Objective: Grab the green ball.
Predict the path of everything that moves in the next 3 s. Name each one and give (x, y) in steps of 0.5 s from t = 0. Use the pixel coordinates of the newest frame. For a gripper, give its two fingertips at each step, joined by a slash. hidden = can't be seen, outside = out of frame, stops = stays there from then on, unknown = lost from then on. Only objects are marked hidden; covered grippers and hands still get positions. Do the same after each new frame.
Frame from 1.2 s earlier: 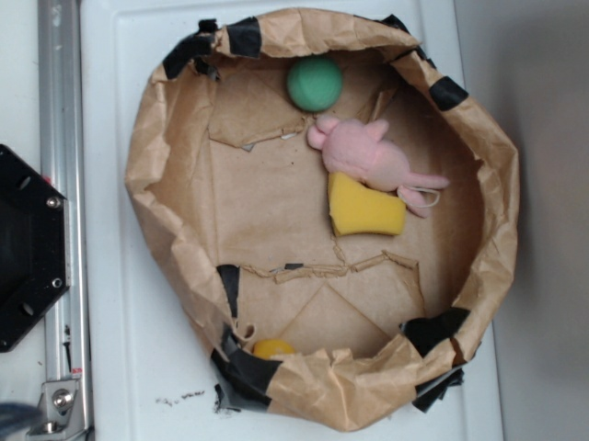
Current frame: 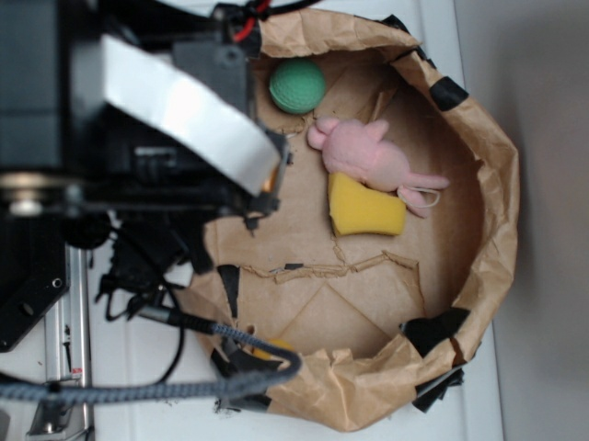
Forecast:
green ball: (296, 85) (294, 85) hidden hidden hidden (282, 80) (312, 179)
robot's right gripper: (224, 118)/(191, 237) (230, 119)/(196, 237) (338, 120)/(278, 190) (343, 80)/(286, 142) (322, 52)/(273, 104) (311, 70)/(278, 105) (357, 157)/(317, 197)

